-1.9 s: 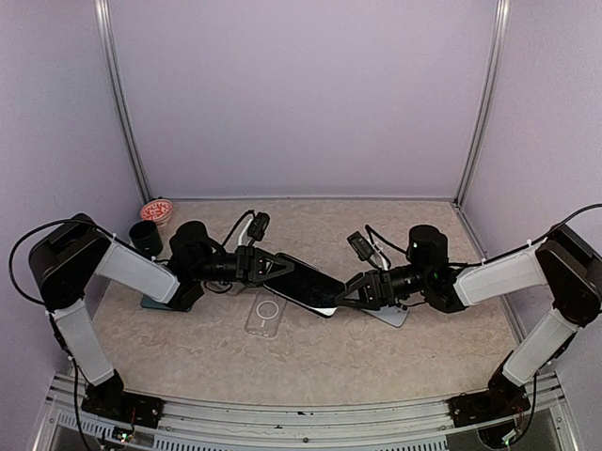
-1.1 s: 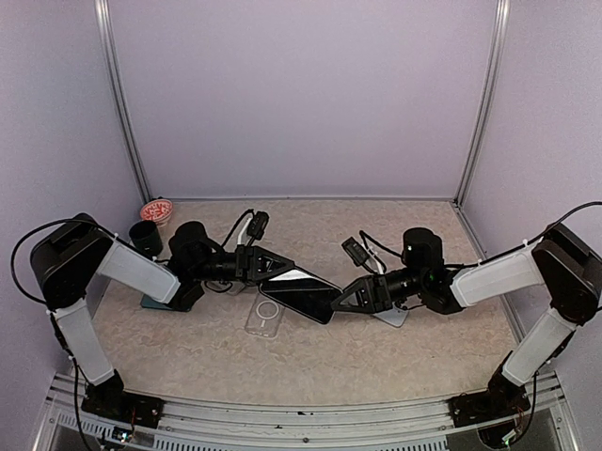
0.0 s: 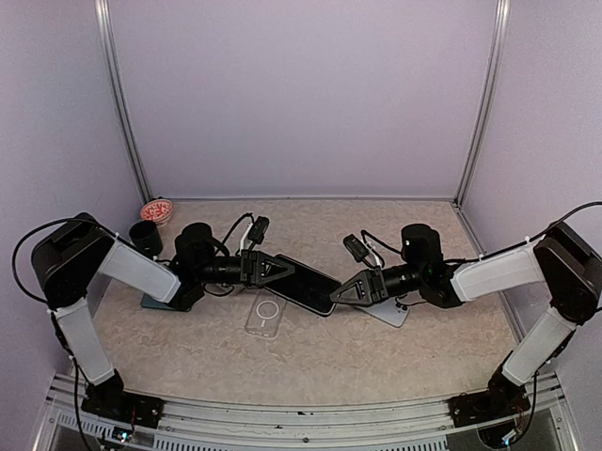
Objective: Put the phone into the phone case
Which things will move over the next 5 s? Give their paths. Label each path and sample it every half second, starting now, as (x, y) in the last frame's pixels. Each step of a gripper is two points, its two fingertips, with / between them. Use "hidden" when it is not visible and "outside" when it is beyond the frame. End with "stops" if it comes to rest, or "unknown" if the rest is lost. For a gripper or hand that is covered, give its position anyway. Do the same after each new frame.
black phone: (301, 285) (302, 287) (303, 285) (303, 287) (303, 288) (302, 289) (302, 293) (305, 303) (309, 309) (313, 315) (316, 316)
robot's left gripper: (294, 273)/(294, 271) (294, 273)/(294, 272) (294, 272)/(293, 271) (294, 273)/(293, 272) (294, 274)/(293, 273) (293, 276)/(292, 275) (293, 276)/(293, 276) (295, 287)/(295, 286) (305, 293)/(305, 293) (307, 300)/(307, 300) (309, 301)/(309, 301)
robot's right gripper: (332, 296)/(332, 297) (334, 296)/(334, 297) (337, 296)/(336, 297) (338, 300)/(337, 300) (336, 301)/(336, 301) (334, 302)/(334, 302) (335, 299)/(335, 299) (337, 290)/(339, 289) (328, 303)/(328, 301) (324, 316)/(324, 315) (323, 318)/(323, 318)

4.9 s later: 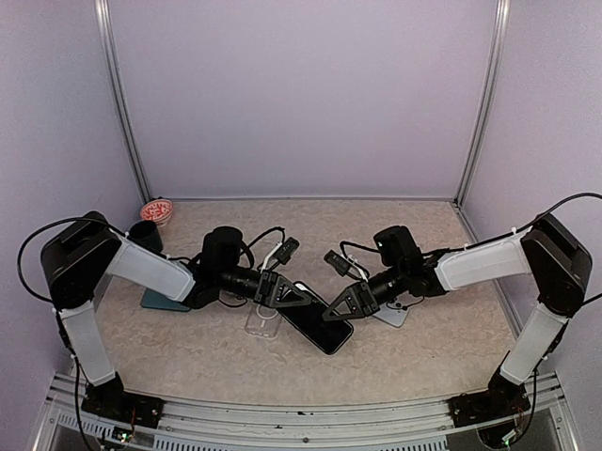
black phone: (315, 318) (319, 307) (323, 294) (327, 276) (331, 259) (331, 261) (331, 264) (330, 264) (327, 266) (322, 269) (320, 276)
robot's left gripper: (309, 301)/(309, 301) (301, 279)/(302, 278) (288, 271)/(289, 269) (318, 285)/(317, 282) (327, 285)/(328, 282) (328, 287)/(329, 284) (328, 289)/(329, 288) (328, 289)/(329, 286) (324, 287)/(325, 284) (308, 271)/(307, 266) (309, 271)/(309, 268)
robot's right gripper: (324, 318)/(324, 318) (321, 318)/(321, 318) (338, 282)/(338, 282) (340, 264)/(340, 264) (339, 263)/(339, 263) (339, 266)/(340, 265) (339, 268)/(339, 268) (338, 268)/(339, 267) (334, 267)/(334, 268) (332, 272)/(332, 272) (327, 282)/(328, 282)

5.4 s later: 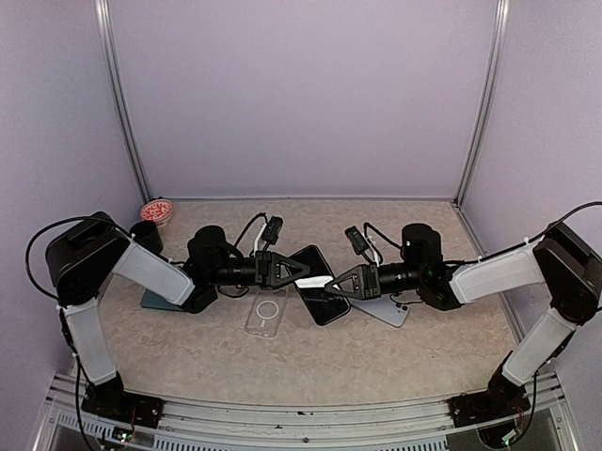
black phone: (318, 285) (316, 287) (306, 277) (300, 271) (300, 273) (299, 274) (299, 278) (300, 281) stops
robot's left gripper: (309, 272)/(309, 271) (309, 273)/(309, 272) (293, 265)/(293, 264) (289, 257)/(289, 257) (288, 261)/(288, 260) (288, 262)/(288, 261) (290, 267)/(291, 266) (292, 271)/(293, 270) (292, 273)/(293, 271) (293, 270)/(294, 269) (290, 269)/(294, 263)
robot's right gripper: (326, 288)/(326, 288) (325, 289)/(326, 290) (326, 292)/(329, 293) (325, 289)/(327, 289) (323, 291)/(324, 291) (320, 289)/(332, 286) (301, 289)/(324, 273) (292, 304)/(317, 283) (287, 308)/(314, 285) (291, 305)/(313, 287) (295, 307)/(317, 289)

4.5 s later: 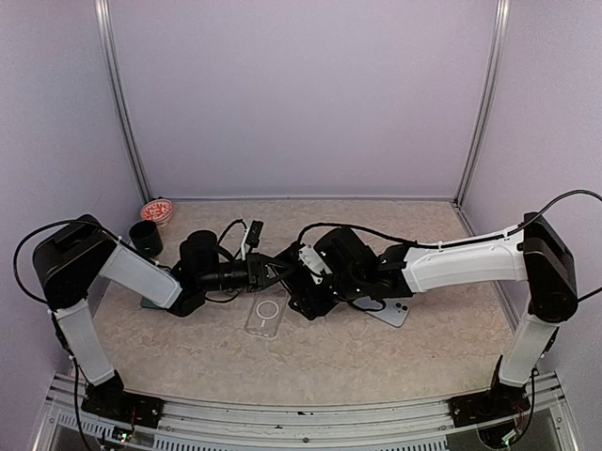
black phone: (301, 280) (304, 281) (301, 274) (303, 242) (305, 209) (307, 218) (307, 236) stops
robot's left gripper: (293, 270)/(294, 269) (289, 269)/(293, 262) (267, 273)/(273, 263) (249, 273)/(255, 263) (237, 267)/(242, 259) (233, 265)/(241, 257) (221, 249)/(233, 241) (219, 252)/(234, 244) (217, 257)/(234, 247) (215, 260)/(234, 250) (220, 270)/(241, 263)
robot's right gripper: (291, 305)/(313, 287) (295, 307)/(317, 289) (295, 297)/(318, 280) (292, 248)/(317, 238) (295, 219)/(319, 216) (297, 236)/(320, 236) (295, 237)/(320, 237) (297, 237)/(323, 237) (295, 242)/(322, 241) (303, 243)/(334, 238) (319, 248)/(350, 240)

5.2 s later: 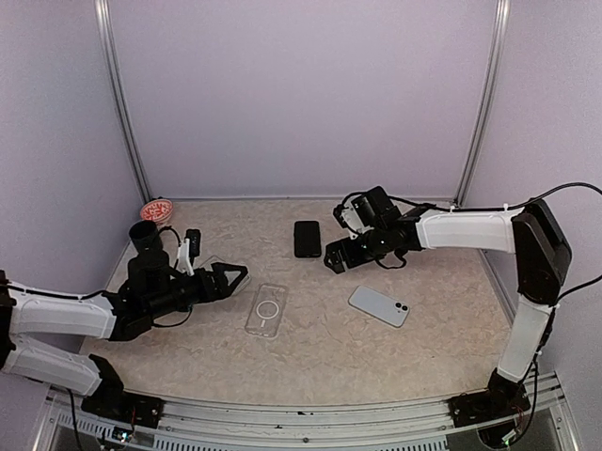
light blue phone: (379, 306) (379, 306) (379, 306) (379, 307) (377, 307) (376, 308) (375, 308) (373, 303) (369, 291) (358, 266) (347, 247)
robot's left gripper: (224, 275)/(246, 270) (236, 284)/(258, 281) (239, 283)/(260, 280) (240, 283)/(260, 280) (240, 284)/(260, 280) (241, 284)/(260, 280) (238, 286)/(257, 282) (240, 287)/(258, 283) (240, 287)/(258, 283) (246, 285)/(264, 281) (260, 283)/(275, 279)
robot's right gripper: (325, 263)/(356, 252) (345, 288)/(371, 267) (357, 315)/(374, 289) (360, 313)/(375, 290) (358, 312)/(370, 293) (356, 316)/(369, 294) (358, 314)/(369, 293) (357, 312)/(367, 292) (350, 295)/(362, 274) (340, 267)/(355, 247) (332, 243)/(349, 226)

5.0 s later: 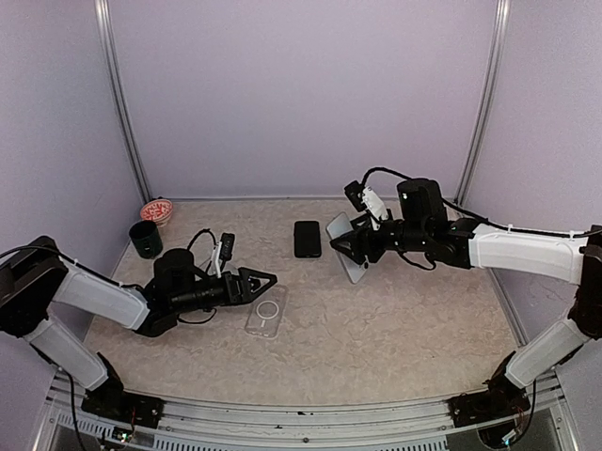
light blue phone: (347, 247) (340, 240) (328, 248) (326, 248) (323, 251) (317, 255) (304, 256) (299, 250) (294, 260) (291, 267) (289, 272)
robot's left gripper: (260, 283)/(275, 279) (273, 267)/(291, 274) (288, 261)/(310, 271) (299, 263)/(318, 273) (311, 267)/(320, 272) (316, 273)/(318, 274) (303, 273)/(305, 274) (287, 268)/(290, 270) (283, 270)/(286, 273) stops
robot's right gripper: (332, 243)/(349, 226) (328, 223)/(348, 221) (317, 229)/(340, 231) (315, 230)/(340, 231) (309, 234)/(336, 233) (304, 236)/(334, 234) (311, 216)/(349, 218) (320, 218)/(352, 230) (305, 237)/(331, 254) (300, 238)/(322, 260) (294, 244)/(312, 265)

